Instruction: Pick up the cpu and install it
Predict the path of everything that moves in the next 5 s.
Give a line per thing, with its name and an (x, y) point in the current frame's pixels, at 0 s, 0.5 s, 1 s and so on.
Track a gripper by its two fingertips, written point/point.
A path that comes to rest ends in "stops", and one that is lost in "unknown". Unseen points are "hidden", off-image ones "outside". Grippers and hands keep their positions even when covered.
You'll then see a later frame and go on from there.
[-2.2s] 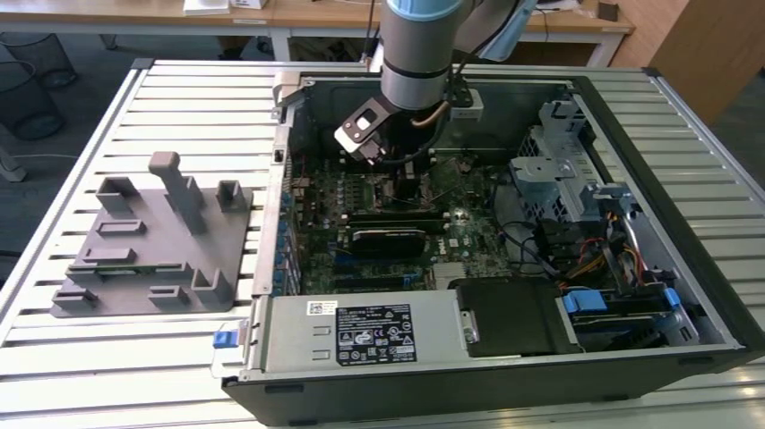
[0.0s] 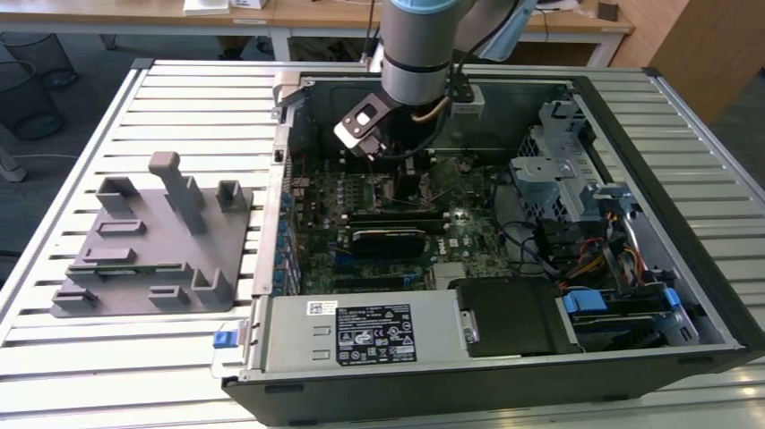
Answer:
gripper: (399, 208)/(396, 184) (399, 202)/(396, 183) (398, 196)/(397, 188) (398, 191)/(398, 190) (398, 190)/(398, 190) (398, 190)/(398, 190) (398, 189)/(398, 188) (398, 187)/(398, 187) stops

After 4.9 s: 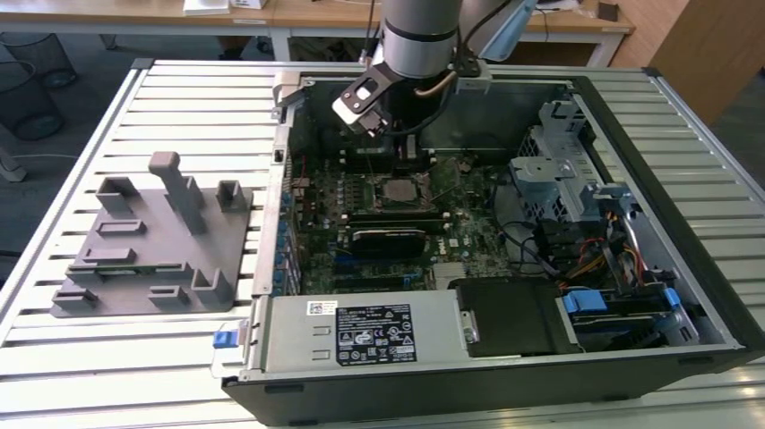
gripper: (398, 182)/(398, 182) (399, 178)/(399, 178) (399, 175)/(399, 175) (399, 173)/(399, 173) (400, 169)/(400, 169) (400, 166)/(400, 166) (401, 170)/(401, 170) (401, 173)/(401, 172) (406, 173)/(406, 172) (417, 172)/(417, 172) (419, 170)/(419, 170)

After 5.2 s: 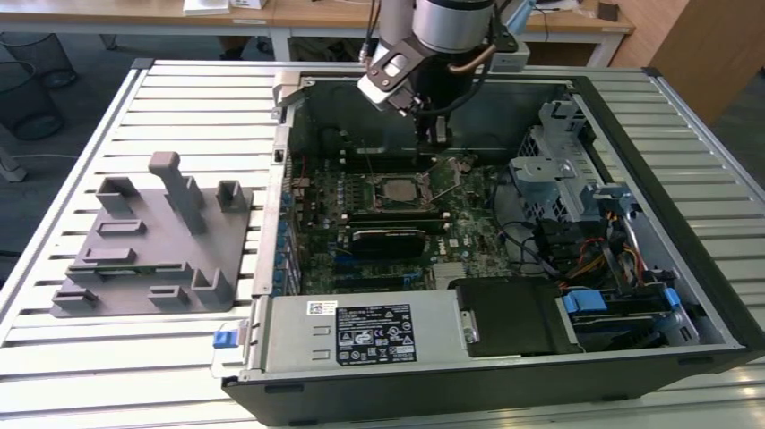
gripper: (421, 170)/(421, 170) (429, 171)/(428, 171) (441, 171)/(441, 171) (448, 170)/(448, 170) (453, 170)/(453, 170) (457, 171)/(457, 170) (461, 170)/(460, 169) (463, 169)/(463, 169) stops

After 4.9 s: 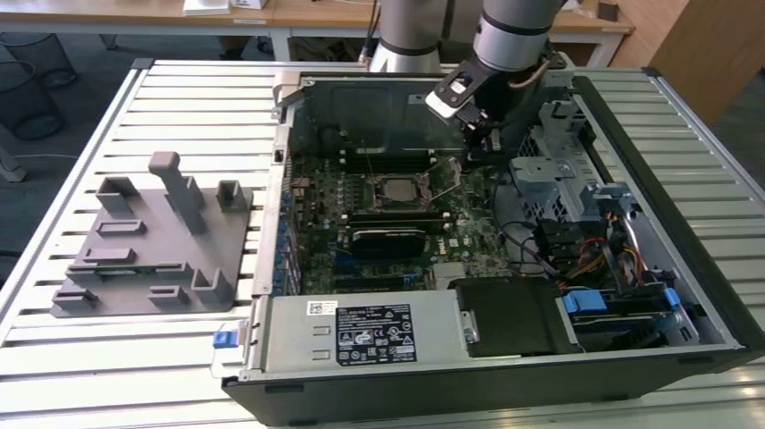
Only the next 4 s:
gripper: (466, 174)/(465, 173) (462, 175)/(461, 174) (458, 175)/(457, 175) (456, 175)/(456, 175) (454, 175)/(454, 175) (454, 175)/(454, 175) (452, 175)/(451, 175) (448, 175)/(448, 175) (444, 176)/(444, 175)

